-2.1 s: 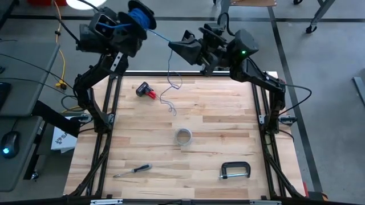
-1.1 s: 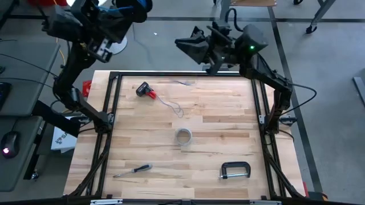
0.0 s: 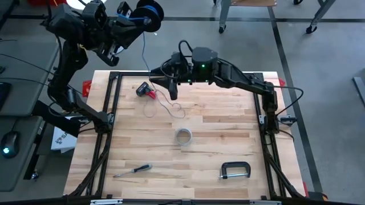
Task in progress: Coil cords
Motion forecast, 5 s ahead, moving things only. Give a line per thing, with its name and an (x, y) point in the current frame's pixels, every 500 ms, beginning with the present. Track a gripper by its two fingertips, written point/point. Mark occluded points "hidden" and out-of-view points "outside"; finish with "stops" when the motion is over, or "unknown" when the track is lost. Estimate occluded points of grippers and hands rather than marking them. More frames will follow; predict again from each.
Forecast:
black spool with blue cord windings: (148, 16) (149, 17) (149, 17) (149, 17) (149, 16) (149, 16) (149, 16) (148, 16) (150, 26) (157, 47) (166, 56)
blue cord: (154, 88) (155, 88) (155, 88) (156, 87) (156, 86) (157, 87) (156, 87) (156, 87) (165, 87) (176, 86) (177, 90)
robot's left gripper: (145, 26)/(145, 26) (146, 28)/(146, 28) (146, 28)/(146, 28) (146, 28)/(146, 28) (146, 27)/(146, 27) (146, 27)/(146, 27) (146, 27)/(146, 27) (145, 27)/(145, 27) (140, 26)/(140, 26) (152, 56)/(152, 56) (161, 64)/(161, 64)
robot's right gripper: (150, 79)/(152, 72) (151, 76)/(153, 68) (155, 75)/(157, 67) (154, 78)/(155, 71) (153, 79)/(154, 72) (150, 81)/(151, 74) (151, 79)/(152, 76) (152, 79)/(152, 76) (163, 79)/(163, 79) (180, 65)/(180, 65) (179, 74)/(179, 74)

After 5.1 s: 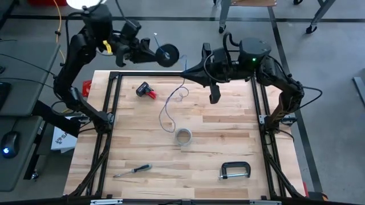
black spool with blue cord windings: (167, 55) (165, 43) (165, 67) (166, 89) (167, 111) (161, 105) (163, 105) (158, 94) (153, 84) (148, 73) (159, 67)
blue cord: (177, 91) (189, 90) (188, 91) (186, 99) (184, 106) (194, 94) (170, 102) (172, 98) (175, 93) (177, 88) (180, 91)
robot's left gripper: (160, 60)/(160, 60) (159, 48)/(159, 48) (158, 70)/(158, 70) (167, 96)/(167, 96) (158, 109)/(158, 109) (147, 110)/(147, 110) (150, 109)/(150, 109) (143, 94)/(142, 94) (145, 87)/(144, 87) (142, 85)/(142, 85) (151, 78)/(151, 78)
robot's right gripper: (181, 75)/(181, 75) (194, 70)/(194, 70) (197, 65)/(197, 65) (199, 69)/(199, 69) (200, 81)/(200, 81) (206, 61)/(206, 61) (173, 62)/(173, 62) (166, 73)/(166, 73) (162, 66)/(160, 63) (170, 60)/(166, 51) (174, 67)/(170, 56)

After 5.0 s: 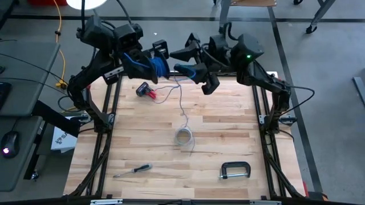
black spool with blue cord windings: (159, 67) (165, 59) (179, 83) (177, 98) (147, 90) (118, 81) (93, 68) (87, 37) (82, 14) (106, 7) (158, 10)
blue cord: (180, 91) (195, 85) (193, 94) (194, 93) (185, 87) (176, 81) (167, 77) (159, 75) (145, 72) (144, 72) (165, 81)
robot's left gripper: (151, 78)/(151, 78) (157, 70)/(157, 70) (168, 90)/(168, 90) (163, 104)/(163, 104) (143, 108)/(143, 108) (109, 99)/(109, 99) (94, 89)/(94, 89) (95, 63)/(94, 63) (73, 25)/(73, 25) (117, 22)/(116, 22) (149, 20)/(149, 20)
robot's right gripper: (174, 67)/(170, 56) (188, 52)/(188, 52) (184, 46)/(184, 46) (173, 48)/(173, 48) (173, 40)/(173, 38) (166, 46)/(168, 43) (164, 53)/(166, 50) (163, 55)/(163, 52) (170, 76)/(171, 73) (166, 60)/(164, 54) (173, 47)/(173, 37)

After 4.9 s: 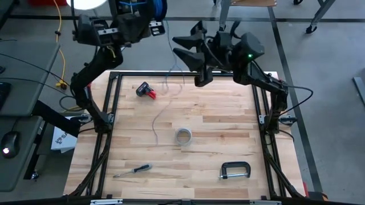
black spool with blue cord windings: (155, 6) (166, 38) (173, 59) (175, 64) (176, 67) (177, 71) (176, 75) (174, 79) (173, 83) (146, 58) (112, 25)
blue cord: (169, 80) (168, 93) (176, 103) (180, 105) (182, 105) (185, 105) (184, 104) (181, 103) (178, 102) (172, 93) (164, 82)
robot's left gripper: (148, 18)/(148, 18) (153, 45)/(153, 45) (160, 66)/(160, 66) (159, 78)/(159, 78) (162, 89)/(162, 89) (163, 82)/(163, 82) (162, 82)/(162, 82) (164, 97)/(163, 97) (158, 95)/(158, 95) (157, 65)/(157, 65) (117, 22)/(116, 23)
robot's right gripper: (173, 48)/(172, 39) (179, 38)/(179, 38) (181, 57)/(181, 57) (181, 59)/(181, 59) (182, 55)/(182, 55) (201, 76)/(201, 76) (181, 74)/(181, 74) (182, 72)/(182, 72) (176, 68)/(176, 68) (177, 63)/(177, 63) (178, 55)/(178, 55)

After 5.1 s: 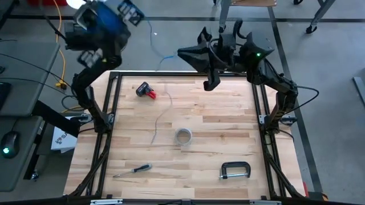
black spool with blue cord windings: (106, 19) (117, 15) (128, 12) (134, 14) (137, 17) (137, 16) (137, 16) (137, 15) (132, 13) stops
blue cord: (162, 80) (159, 84) (157, 87) (151, 90) (147, 92) (150, 92) (156, 91) stops
robot's left gripper: (116, 35)/(116, 35) (129, 27)/(129, 27) (133, 28)/(133, 28) (141, 31)/(141, 31) (140, 35)/(140, 35) (140, 34)/(140, 35) (140, 34)/(140, 34) (141, 34)/(140, 34) (135, 32)/(135, 32) (139, 32)/(139, 32) (136, 31)/(136, 31)
robot's right gripper: (178, 54)/(178, 52) (174, 48)/(177, 38) (153, 60)/(154, 52) (147, 70)/(147, 63) (149, 70)/(149, 62) (148, 74)/(148, 66) (146, 73)/(147, 65) (145, 73)/(146, 65) (148, 71)/(149, 63) (147, 72)/(148, 65) (147, 73)/(148, 66)

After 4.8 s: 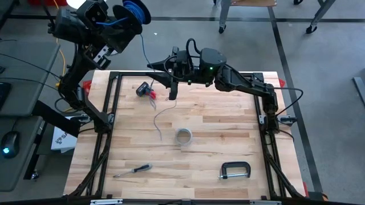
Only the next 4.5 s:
black spool with blue cord windings: (133, 12) (133, 13) (127, 11) (127, 25) (128, 39) (132, 47) (138, 52) (144, 56) stops
blue cord: (156, 91) (156, 90) (158, 89) (164, 87) (170, 85) (172, 83) stops
robot's left gripper: (136, 31)/(136, 31) (136, 31)/(136, 31) (131, 28)/(131, 28) (121, 27)/(121, 27) (126, 54)/(126, 54) (130, 54)/(130, 54) (139, 62)/(139, 62) (143, 65)/(143, 65) (143, 62)/(143, 62) (141, 66)/(141, 66)
robot's right gripper: (147, 72)/(148, 65) (147, 72)/(148, 66) (149, 71)/(149, 70) (166, 68)/(166, 68) (170, 62)/(170, 62) (171, 57)/(171, 57) (172, 60)/(172, 60) stops

